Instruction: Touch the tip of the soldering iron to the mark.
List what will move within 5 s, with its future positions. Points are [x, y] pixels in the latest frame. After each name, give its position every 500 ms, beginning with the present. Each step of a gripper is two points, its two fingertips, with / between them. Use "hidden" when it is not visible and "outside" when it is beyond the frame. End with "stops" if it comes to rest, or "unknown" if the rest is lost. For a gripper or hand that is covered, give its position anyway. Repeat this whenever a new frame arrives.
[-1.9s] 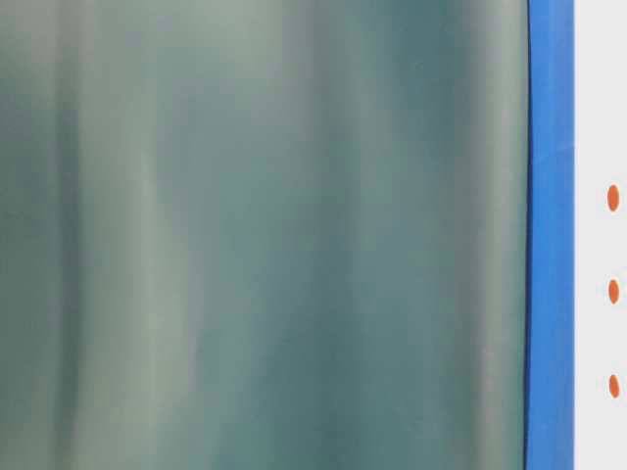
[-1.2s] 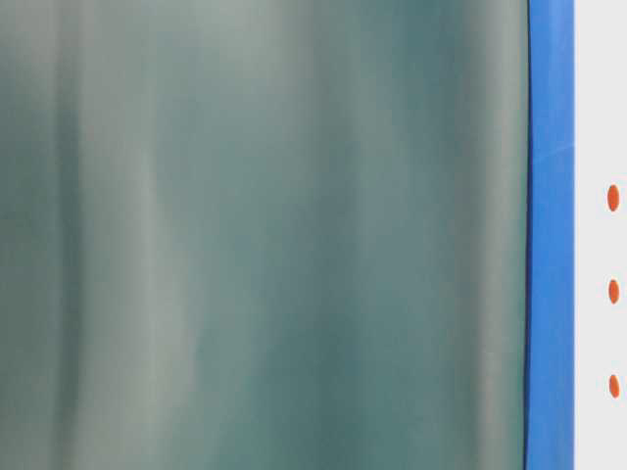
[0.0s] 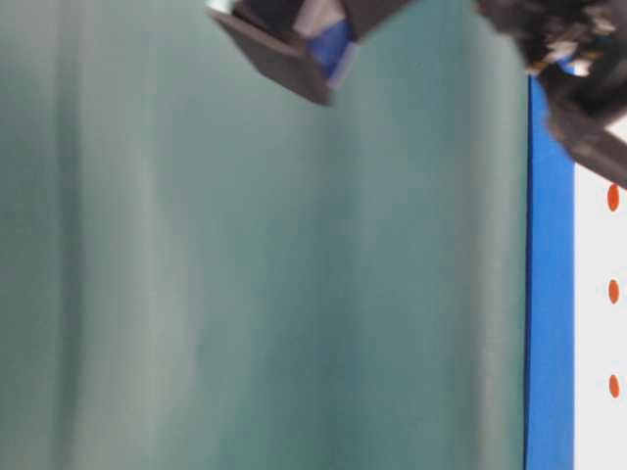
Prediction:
red-handled soldering iron: hidden hidden hidden hidden [455, 264] [462, 264] [433, 254] [403, 243] [422, 223] [442, 202] [454, 190]
black robot gripper: outside outside outside outside [477, 220]/[470, 211] [484, 220]/[477, 211] [447, 220]/[442, 213] [415, 218]/[411, 213] [431, 197]/[427, 195] [449, 176]/[443, 177] [459, 163]/[454, 165]

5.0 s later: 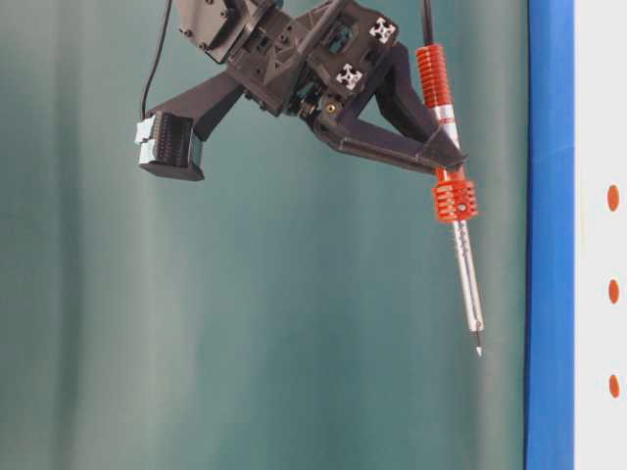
red-handled soldering iron: [454, 190] [491, 200] [530, 210] [570, 221] [577, 223] [577, 223] [574, 226] [515, 227] [436, 222] [438, 186] [442, 157]
black robot gripper: [459, 163]/[454, 165] [498, 175]/[492, 178] [538, 186]/[531, 188] [580, 194]/[572, 196] [587, 196]/[579, 197] [587, 196]/[579, 197] [584, 199]/[576, 200] [522, 201]/[515, 201] [445, 194]/[439, 193] [445, 159]/[439, 161] [449, 129]/[443, 133]

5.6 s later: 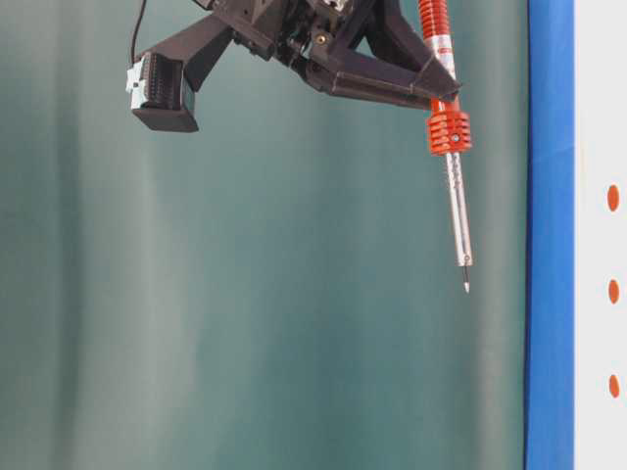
red-handled soldering iron: [448, 122] [448, 122] [465, 123] [554, 126] [570, 129] [577, 130] [577, 130] [571, 130] [489, 135] [421, 131] [432, 95]
black robot gripper: [455, 94]/[449, 99] [455, 94]/[449, 99] [472, 94]/[466, 99] [562, 98]/[554, 103] [579, 100]/[571, 105] [587, 101]/[578, 106] [587, 101]/[578, 106] [580, 100]/[572, 105] [496, 106]/[490, 111] [428, 105]/[422, 109] [439, 67]/[432, 72]

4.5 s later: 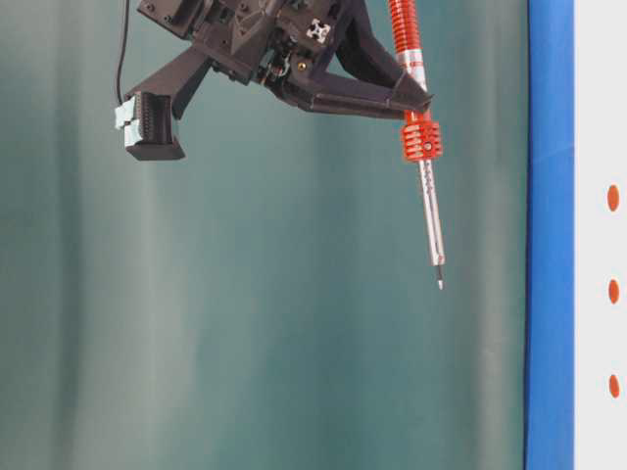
red-handled soldering iron: [420, 130] [433, 92] [434, 16] [441, 18] [448, 20] [455, 22] [503, 32] [551, 42] [574, 43] [575, 42] [553, 41]
black robot gripper: [427, 105]/[421, 109] [440, 64]/[433, 70] outside outside outside [462, 0]/[456, 3] [511, 6]/[503, 10] [560, 11]/[552, 18] [584, 11]/[576, 18] [586, 10]/[577, 17] [563, 10]/[555, 16]

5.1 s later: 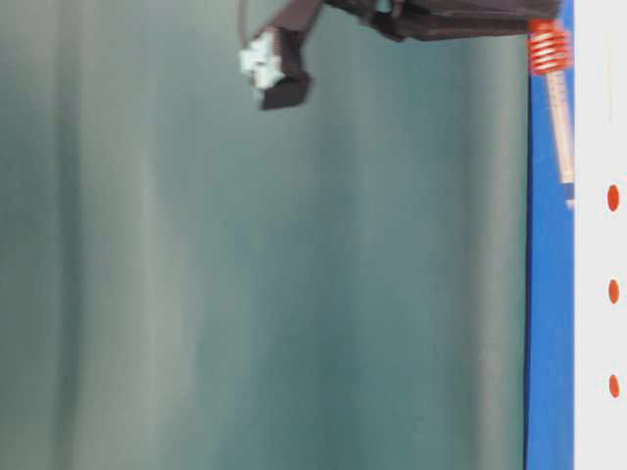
red-handled soldering iron: [548, 41] [447, 37] [435, 19] [486, 80] [548, 163] [609, 246] hidden hidden hidden hidden hidden
black robot gripper: [557, 10]/[550, 16] [457, 8]/[451, 13] outside outside outside [625, 206]/[625, 201] outside outside outside outside outside

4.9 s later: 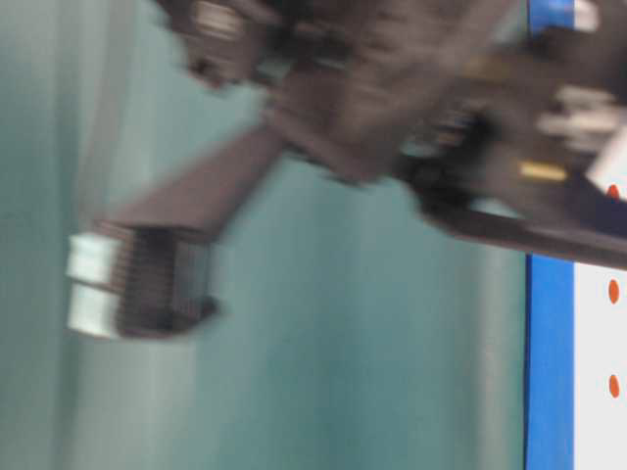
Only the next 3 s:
black robot gripper: outside [607, 250]/[593, 245] [472, 178]/[455, 178] [386, 133]/[368, 135] outside outside outside

